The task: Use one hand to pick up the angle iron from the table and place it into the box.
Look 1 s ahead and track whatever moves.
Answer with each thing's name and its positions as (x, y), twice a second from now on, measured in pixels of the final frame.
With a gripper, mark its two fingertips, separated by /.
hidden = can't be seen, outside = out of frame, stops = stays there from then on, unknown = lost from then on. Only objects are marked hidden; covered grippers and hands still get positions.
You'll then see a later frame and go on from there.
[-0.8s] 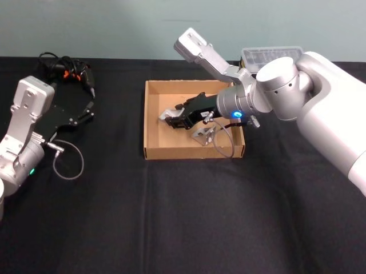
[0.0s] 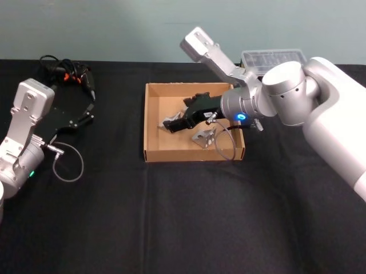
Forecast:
robot's right gripper: (167, 125)/(186, 103) (177, 98)/(200, 77) (225, 77)/(256, 64)

